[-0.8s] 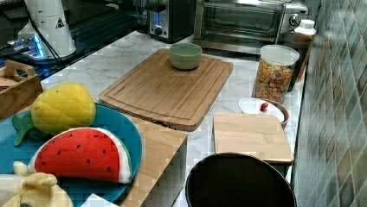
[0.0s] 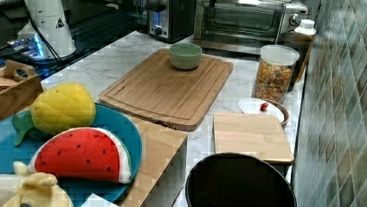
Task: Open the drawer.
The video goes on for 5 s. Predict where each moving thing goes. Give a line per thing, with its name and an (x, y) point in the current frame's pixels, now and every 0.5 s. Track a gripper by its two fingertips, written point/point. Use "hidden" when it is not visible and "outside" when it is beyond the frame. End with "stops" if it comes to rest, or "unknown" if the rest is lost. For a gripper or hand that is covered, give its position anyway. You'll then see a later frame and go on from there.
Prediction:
black robot gripper: (187, 13)/(212, 7) (174, 35)/(199, 28) (160, 55)/(187, 46) (147, 69)/(174, 61) (134, 83)/(161, 76) (119, 97)/(148, 91) (105, 112)/(136, 105) (109, 119)/(138, 112) (112, 126)/(141, 118) (113, 129)/(142, 121) (113, 129)/(142, 123)

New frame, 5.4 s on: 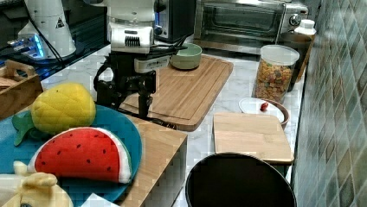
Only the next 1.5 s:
wooden drawer: (87, 156) (104, 135) (121, 115) (134, 99)
black robot gripper: (113, 129)/(143, 124) (129, 112)/(157, 107) (146, 94)/(172, 90) (159, 80)/(183, 77)

